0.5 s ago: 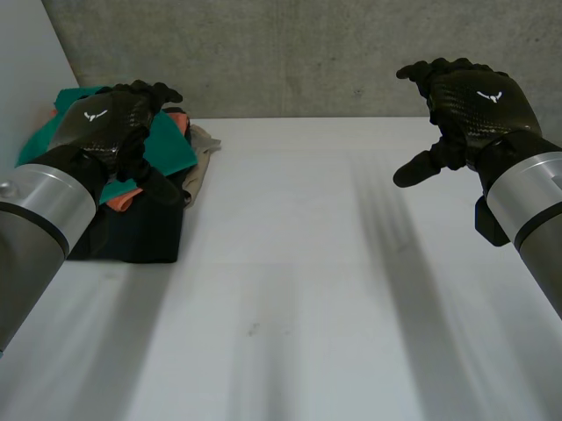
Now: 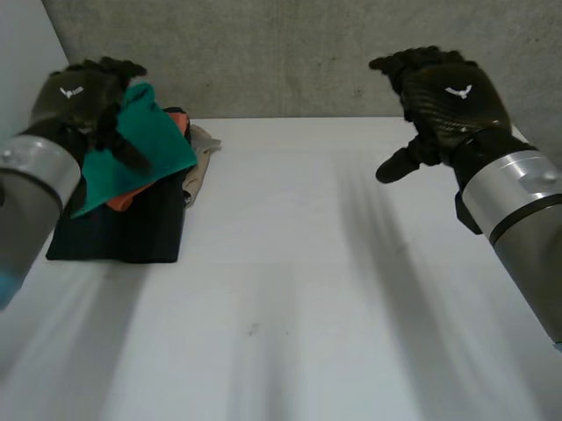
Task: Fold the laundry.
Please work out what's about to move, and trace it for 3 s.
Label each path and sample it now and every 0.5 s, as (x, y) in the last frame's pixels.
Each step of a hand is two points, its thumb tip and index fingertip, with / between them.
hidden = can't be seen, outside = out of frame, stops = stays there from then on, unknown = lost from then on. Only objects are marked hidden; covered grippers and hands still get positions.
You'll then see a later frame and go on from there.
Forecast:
green towel: (109, 147) (129, 114) (149, 81) (226, 213) (265, 218) (294, 216) (334, 265)
left robot hand: (146, 168)/(144, 71) outside outside (211, 232)/(220, 198) (200, 174)/(207, 141) (215, 188)/(223, 125) (250, 276)/(265, 163)
right robot hand: (379, 176)/(371, 65) (382, 184)/(372, 81) (385, 192)/(372, 96) (356, 258)/(331, 178) (345, 211)/(328, 164) (356, 169)/(344, 124) (372, 182)/(356, 108)

